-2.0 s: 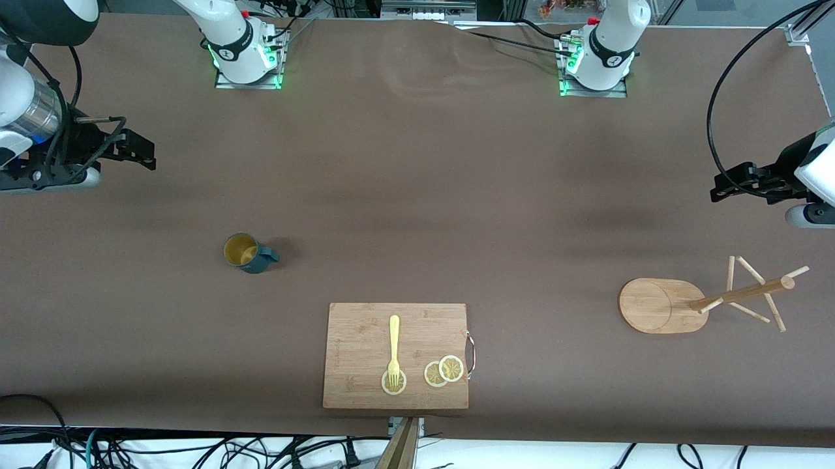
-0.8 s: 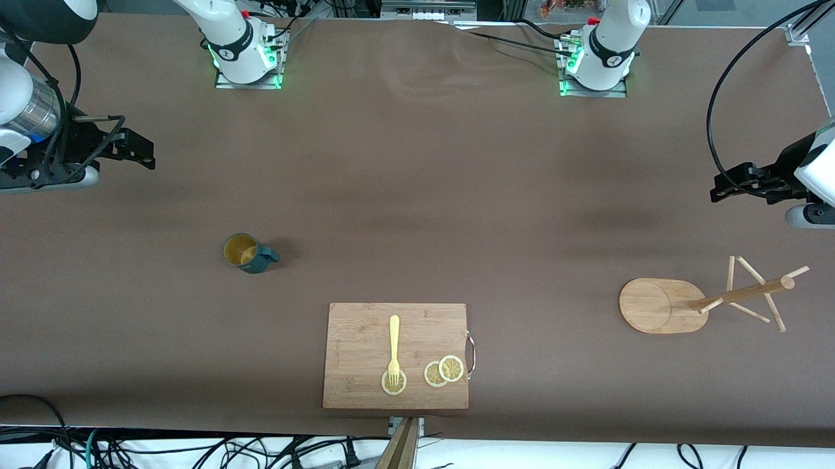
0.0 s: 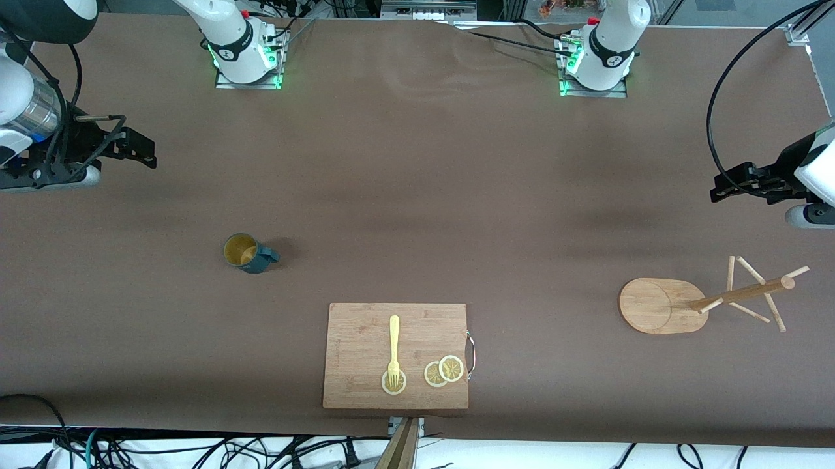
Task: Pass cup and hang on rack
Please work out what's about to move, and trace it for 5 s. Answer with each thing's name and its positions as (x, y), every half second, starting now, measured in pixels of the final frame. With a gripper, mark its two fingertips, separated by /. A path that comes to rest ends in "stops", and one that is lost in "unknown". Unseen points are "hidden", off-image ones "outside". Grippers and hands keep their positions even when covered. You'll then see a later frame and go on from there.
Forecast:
robot's right gripper: (102, 168)/(152, 164) (102, 168)/(152, 163) (102, 168)/(152, 163) (102, 168)/(152, 163) (107, 171)/(157, 167) (146, 196)/(189, 191) (170, 228)/(210, 222) (191, 248)/(228, 242) (203, 255)/(237, 249) (217, 253)/(236, 249) (226, 251)/(236, 249)

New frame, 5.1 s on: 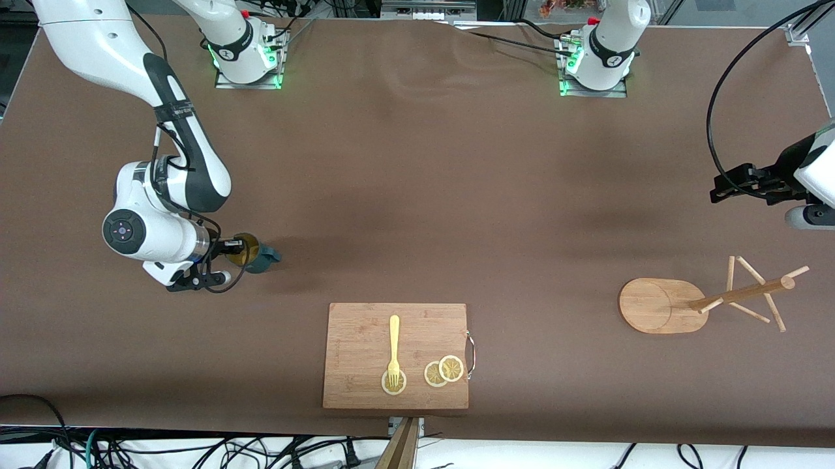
teal cup with yellow interior: (250, 254) (280, 247) (310, 241) (365, 225) (426, 207) (464, 196) stops
robot's left gripper: (714, 197)/(765, 199) (714, 197)/(765, 199) (712, 198)/(763, 200) (708, 198)/(759, 200) (706, 198)/(757, 201) (697, 199)/(744, 202) (695, 193)/(740, 209) (641, 189)/(669, 220) (579, 193)/(593, 230) (538, 194)/(545, 230) (509, 187)/(512, 221)
robot's right gripper: (228, 251)/(237, 249) (235, 250)/(237, 249) (278, 240)/(280, 239) (361, 216)/(363, 215) (425, 199)/(426, 199) (446, 191)/(448, 191) (446, 193)/(448, 193) (440, 196)/(452, 197) (429, 191)/(464, 195) (365, 209)/(405, 219) (265, 210)/(312, 216)

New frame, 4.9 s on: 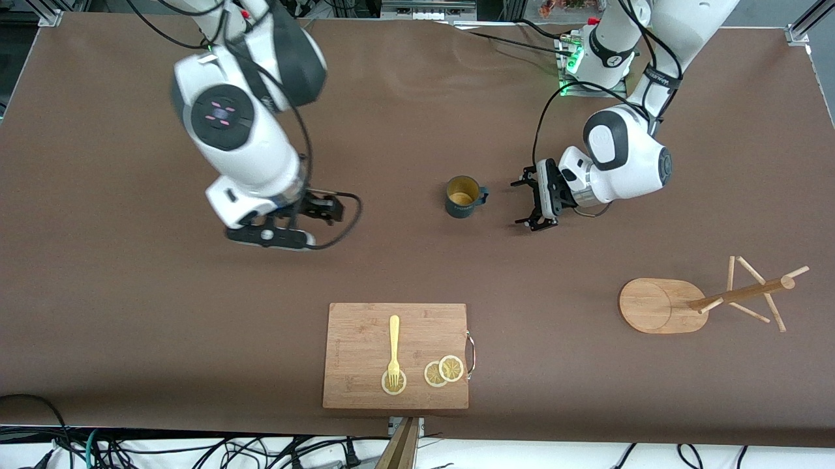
teal cup with yellow interior: (463, 197) (463, 197) (463, 197) (463, 197) (463, 197) (463, 197) (463, 197) (468, 204) (472, 210) (531, 216) (596, 222)
robot's left gripper: (511, 187)/(516, 221) (498, 190)/(500, 222) (490, 189)/(492, 220) (486, 189)/(489, 219) (480, 187)/(483, 217) (474, 184)/(478, 215) (470, 188)/(473, 209) (469, 196)/(470, 203) (481, 208)/(483, 216) (510, 214)/(513, 222) (590, 211)/(593, 218)
robot's right gripper: (283, 214)/(329, 220) (178, 184)/(227, 184) (139, 174)/(187, 171) (109, 165)/(158, 164) (95, 164)/(146, 164) (80, 165)/(133, 163) stops

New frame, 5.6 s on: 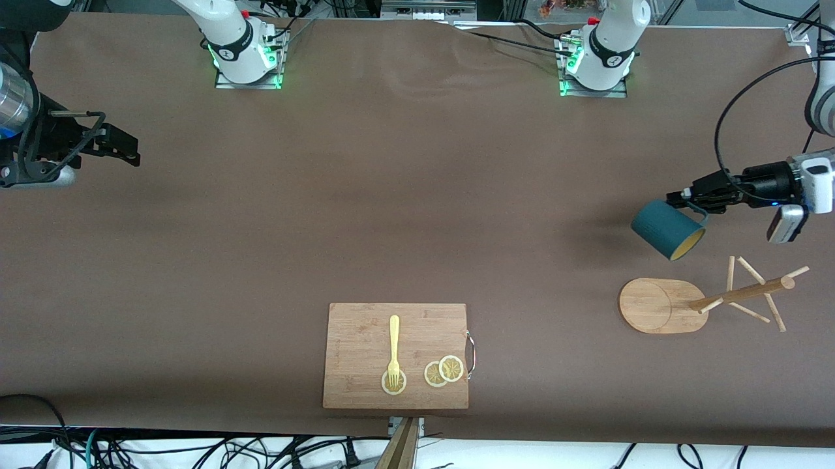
teal cup with yellow interior: (669, 228) (694, 228) (708, 227) (716, 234) (724, 242) (732, 249) (735, 257) (734, 263) stops
robot's left gripper: (666, 200)/(666, 204) (693, 196)/(690, 198) (709, 196)/(703, 196) (725, 200)/(717, 200) (726, 213)/(717, 213) (731, 221)/(722, 222) (733, 228)/(724, 228) (738, 233)/(727, 234) (760, 228)/(721, 234) (753, 201)/(716, 208) (773, 170)/(745, 181)

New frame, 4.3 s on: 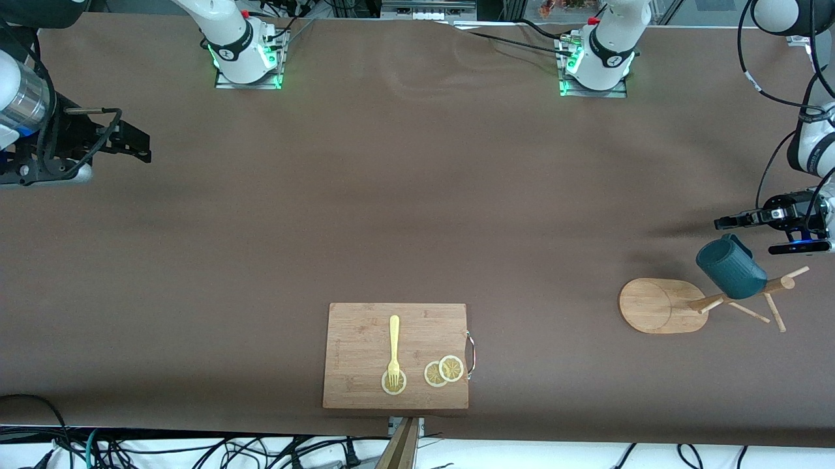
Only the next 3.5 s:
robot's left gripper: (757, 216)/(717, 223) (759, 184)/(727, 193) (793, 158)/(775, 171) (775, 164)/(789, 180) (720, 189)/(764, 206) (719, 198)/(772, 203) (705, 166)/(758, 170) (701, 165)/(754, 168)

